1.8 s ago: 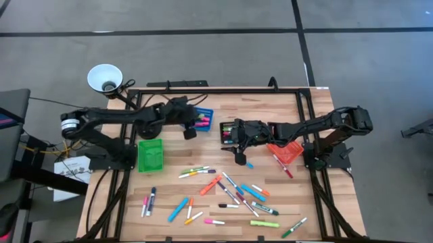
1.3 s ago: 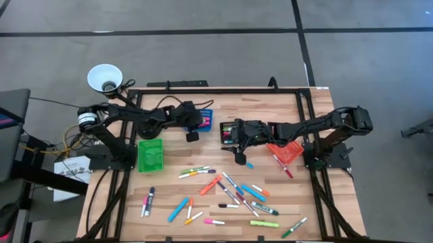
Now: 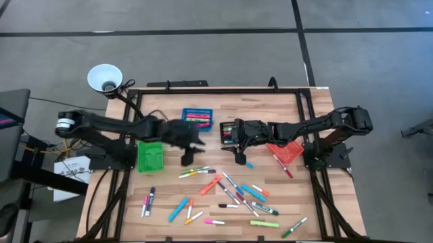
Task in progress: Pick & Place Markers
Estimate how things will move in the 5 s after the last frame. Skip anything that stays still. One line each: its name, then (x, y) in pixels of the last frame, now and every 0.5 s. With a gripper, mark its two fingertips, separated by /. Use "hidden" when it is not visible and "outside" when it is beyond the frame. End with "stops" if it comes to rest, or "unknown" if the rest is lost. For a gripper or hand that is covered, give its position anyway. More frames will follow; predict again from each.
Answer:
blue highlighter: (178, 209) (178, 209) (178, 209) (178, 209) hidden (178, 207) (179, 201) (180, 196) (187, 161) (191, 128) (194, 124)
robot's left gripper: (205, 146)/(205, 152) (198, 178)/(198, 183) (190, 196)/(190, 201) (185, 203)/(185, 208) (185, 199)/(186, 204) (182, 200)/(180, 206) (178, 201)/(176, 206) (180, 197)/(179, 199) (193, 158)/(193, 161) (194, 122)/(195, 125) (199, 119)/(200, 122)

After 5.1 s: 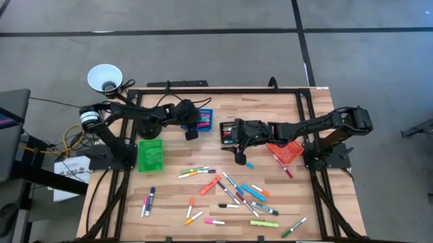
blue highlighter: (253, 192) (253, 192) (253, 192) (253, 192) (253, 192) (253, 192) (253, 191) (254, 190) (255, 188) (239, 179) (232, 152)
white marker with orange cap: (260, 190) (260, 190) (260, 190) (260, 190) (260, 190) (260, 190) hidden hidden hidden (264, 181) (264, 181)
robot's left gripper: (199, 119)/(200, 123) (200, 120)/(201, 126) (201, 117)/(202, 124) (203, 131)/(204, 137) (199, 150)/(199, 156) (200, 150)/(199, 155) (200, 150)/(199, 155) (198, 151)/(197, 156) (198, 151)/(198, 156) (198, 151)/(198, 156) (202, 148)/(201, 154)
robot's right gripper: (221, 149)/(221, 140) (221, 149)/(221, 140) (221, 149)/(221, 140) (222, 152)/(223, 144) (229, 172)/(229, 164) (236, 185)/(237, 178) (247, 188)/(248, 182) (247, 190)/(249, 182) (246, 185)/(248, 180) (230, 179)/(231, 176) (221, 147)/(221, 143)

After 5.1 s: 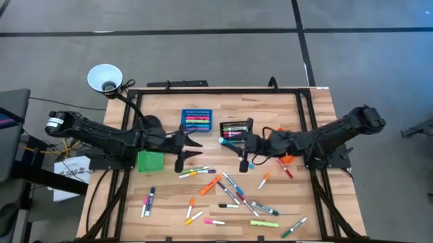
blue highlighter: (231, 146) (215, 142) (206, 139) (205, 138) (204, 138) (203, 138) (200, 134) (193, 124) (195, 121) stops
robot's left gripper: (203, 147)/(203, 152) (204, 144)/(204, 150) (204, 142)/(204, 148) (203, 139)/(204, 144) (204, 139)/(204, 145) (204, 138)/(204, 141) (203, 136)/(203, 139) (192, 119)/(193, 121) (193, 121)/(194, 123) stops
robot's right gripper: (221, 143)/(222, 139) (206, 137)/(207, 133) (195, 137)/(196, 134) (198, 138)/(199, 134) (196, 137)/(196, 134) (195, 136)/(196, 132) (198, 135)/(200, 125) (226, 155)/(230, 145) (228, 160)/(231, 151) (227, 155)/(230, 147) (227, 155)/(230, 147)

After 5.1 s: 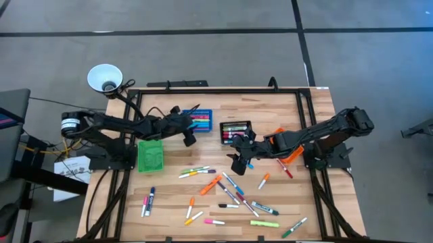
light green highlighter: (265, 223) (265, 223) (265, 223) (265, 223) (264, 224) (264, 224) (264, 225) (245, 208) (222, 187) (217, 163) (212, 160)
robot's left gripper: (195, 119)/(198, 126) (200, 148)/(201, 155) (199, 162)/(200, 168) (202, 162)/(202, 168) (202, 158)/(203, 164) (202, 158)/(203, 164) (202, 158)/(203, 164) (202, 158)/(203, 164) (202, 158)/(203, 164) (202, 155)/(204, 161) (202, 151)/(204, 161)
robot's right gripper: (227, 155)/(230, 147) (227, 155)/(230, 148) (227, 172)/(229, 164) (236, 201)/(236, 192) (256, 225)/(254, 216) (260, 232)/(259, 223) (259, 228)/(257, 221) (247, 225)/(247, 221) (215, 186)/(216, 183) (210, 163)/(211, 159) (204, 162)/(205, 159)

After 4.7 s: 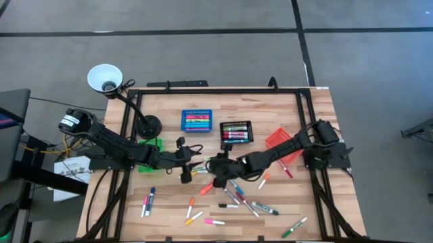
light green highlighter: (216, 160) (210, 159) (209, 159) (208, 154) (202, 137) (198, 122) (197, 119) stops
thin purple and white marker: (229, 193) (229, 193) (229, 193) (229, 193) (229, 193) (229, 193) (229, 193) (229, 193) (230, 193) (233, 196) (236, 200)
robot's left gripper: (202, 154)/(203, 162) (202, 152)/(204, 161) (203, 154)/(204, 159) (203, 154)/(204, 158) (195, 130)/(197, 133) (194, 123)/(196, 126) (191, 118)/(195, 123) (197, 133)/(200, 138) stops
robot's right gripper: (210, 162)/(210, 159) (204, 162)/(205, 158) (204, 161)/(204, 157) (204, 163)/(206, 154) (211, 154)/(215, 143) (211, 155)/(215, 145) (209, 166)/(212, 154) (211, 187)/(209, 176) (208, 196)/(205, 185) (205, 190)/(205, 187) (192, 179)/(191, 176)

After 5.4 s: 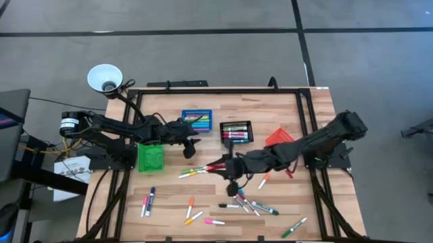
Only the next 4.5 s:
orange highlighter: (217, 167) (216, 146) (205, 142) (204, 141) (201, 136) (196, 125) (192, 116) (195, 118) stops
robot's left gripper: (199, 135)/(201, 140) (211, 148)/(211, 155) (212, 146)/(211, 153) (212, 147)/(211, 151) (208, 140)/(209, 143) (198, 123)/(200, 127) (191, 119)/(192, 122) (189, 118)/(192, 124) (202, 134)/(203, 140) (204, 146)/(204, 152)
robot's right gripper: (207, 170)/(207, 167) (207, 144)/(208, 142) (195, 141)/(196, 138) (195, 141)/(196, 137) (194, 141)/(197, 133) (206, 147)/(211, 135) (216, 161)/(221, 149) (216, 161)/(220, 149) (217, 165)/(220, 153) (227, 189)/(227, 176)

